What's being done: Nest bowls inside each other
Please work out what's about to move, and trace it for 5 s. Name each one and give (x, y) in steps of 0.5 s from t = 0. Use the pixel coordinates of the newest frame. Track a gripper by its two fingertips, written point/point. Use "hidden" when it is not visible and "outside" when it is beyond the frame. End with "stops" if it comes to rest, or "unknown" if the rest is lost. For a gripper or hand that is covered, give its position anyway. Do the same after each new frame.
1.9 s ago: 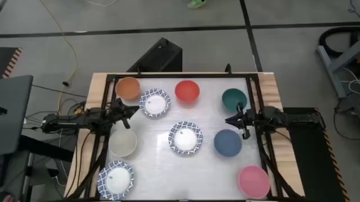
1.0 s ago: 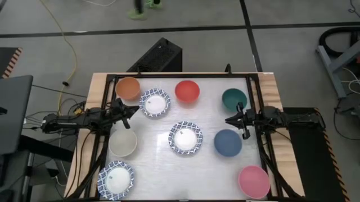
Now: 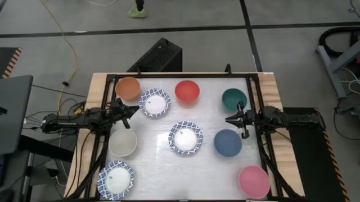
blue patterned paper bowl: (155, 103) (155, 103) (155, 103) (155, 103) (155, 103) (155, 103) (155, 103) (155, 103) (154, 100) (161, 105) (187, 119)
robot's left gripper: (139, 107)/(139, 107) (139, 107)/(139, 107) (139, 106)/(139, 106) (133, 104)/(133, 106) (139, 111)/(140, 115) (142, 115)/(143, 120) (136, 104)/(137, 109) (132, 104)/(133, 109) stops
robot's right gripper: (225, 122)/(225, 119) (225, 121)/(225, 119) (227, 118)/(226, 115) (233, 110)/(232, 107) (228, 107)/(228, 103) (198, 109)/(199, 100) (162, 115)/(162, 106) (153, 118)/(152, 112) (154, 113)/(152, 108) (149, 110)/(149, 110) (181, 132)/(181, 132)

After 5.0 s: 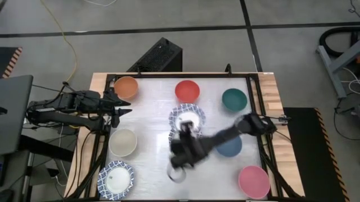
blue patterned paper bowl: (187, 119) (188, 132) (187, 135) stops
robot's left gripper: (131, 104)/(132, 109) (132, 103)/(134, 108) (132, 103)/(134, 108) (133, 107)/(133, 113) (131, 124)/(130, 129) (137, 152)/(134, 158) (132, 172)/(128, 178) (134, 173)/(129, 177) (137, 174)/(132, 177) stops
robot's right gripper: (181, 132)/(181, 132) (186, 147)/(186, 147) (182, 148)/(182, 148) (182, 150)/(182, 146) (176, 156)/(176, 147) (182, 166)/(182, 156) (190, 176)/(190, 164) stops

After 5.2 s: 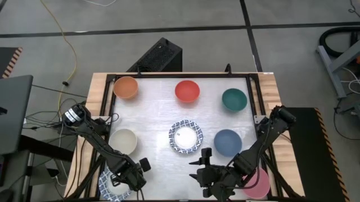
blue patterned paper bowl: (116, 183) (118, 185) (139, 182) (154, 162) (168, 143) (178, 130) (179, 127) (179, 127) (179, 131) (179, 131) (180, 134)
robot's left gripper: (137, 175)/(133, 177) (136, 175)/(136, 175) (149, 167)/(149, 167) (166, 150)/(166, 150) (162, 130)/(162, 130) (160, 127)/(160, 127) (163, 123)/(163, 123) (164, 125)/(164, 125) (164, 126)/(164, 126) (164, 125)/(164, 125) (167, 130)/(167, 130)
robot's right gripper: (190, 175)/(190, 164) (190, 175)/(190, 164) (190, 175)/(190, 163) (196, 160)/(200, 150) (201, 158)/(208, 148) (197, 146)/(204, 138) (193, 144)/(200, 135) (190, 137)/(197, 128) (195, 138)/(202, 128) (190, 135)/(197, 126) (190, 130)/(191, 129)

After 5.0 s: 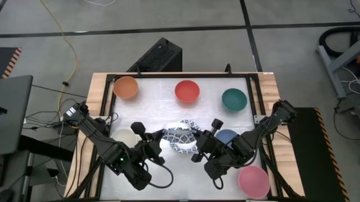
blue patterned paper bowl: (180, 134) (188, 133) (189, 128) (184, 124) (186, 130) (184, 132) (185, 134) stops
robot's left gripper: (167, 130)/(167, 130) (170, 146)/(170, 150) (146, 149)/(145, 153) (136, 150)/(134, 153) (136, 137)/(136, 137) (134, 131)/(134, 131) (139, 124)/(139, 124) (141, 117)/(141, 120) (140, 112)/(141, 116) (139, 109)/(140, 113) (135, 102)/(138, 106)
robot's right gripper: (190, 130)/(191, 129) (199, 127)/(199, 126) (200, 121)/(200, 121) (194, 111)/(194, 111) (195, 120)/(195, 119) (192, 124)/(192, 124) (192, 126)/(193, 124) (193, 130)/(195, 128) (194, 131)/(197, 128) (194, 127)/(197, 124) (199, 117)/(202, 113)

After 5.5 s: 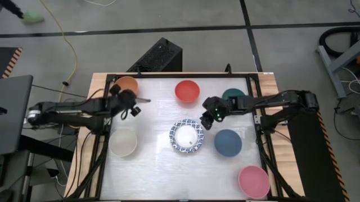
orange bowl: (125, 88) (125, 88) (125, 88) (130, 86) (136, 84) (145, 85) (160, 89) (164, 89) (164, 90) (166, 92) (169, 94)
robot's left gripper: (134, 92)/(137, 95) (133, 91)/(135, 94) (136, 94)/(138, 97) (138, 97)/(138, 97) (143, 92)/(143, 92) (151, 92)/(151, 92) (163, 94)/(163, 94) (164, 93)/(164, 93) (165, 94)/(165, 94) (165, 95)/(165, 95) (168, 97)/(167, 99)
robot's right gripper: (199, 119)/(202, 115) (199, 121)/(202, 117) (200, 122)/(202, 118) (199, 121)/(201, 116) (195, 108)/(199, 103) (186, 97)/(189, 92) (184, 91)/(189, 86) (172, 90)/(177, 85) (174, 86)/(179, 82) (176, 85)/(176, 84) (175, 87)/(176, 86)

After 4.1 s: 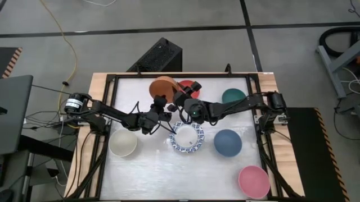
orange bowl: (164, 90) (167, 92) (169, 95) (173, 99) (179, 113) (184, 127) (187, 134) stops
robot's left gripper: (165, 94)/(165, 94) (166, 95)/(166, 96) (168, 97)/(167, 100) (171, 110)/(172, 114) (148, 116)/(154, 127) (137, 120)/(137, 133) (138, 121)/(138, 133) (138, 120)/(139, 132) (142, 139)/(142, 150) (132, 145)/(135, 154) (132, 147)/(133, 150)
robot's right gripper: (173, 86)/(178, 82) (176, 85)/(176, 85) (175, 87)/(176, 87) (183, 82)/(183, 82) (195, 114)/(195, 113) (190, 120)/(190, 119) (189, 123)/(190, 122) (189, 125)/(190, 122) (193, 120)/(194, 116) (194, 121)/(195, 117) (194, 124)/(196, 120)

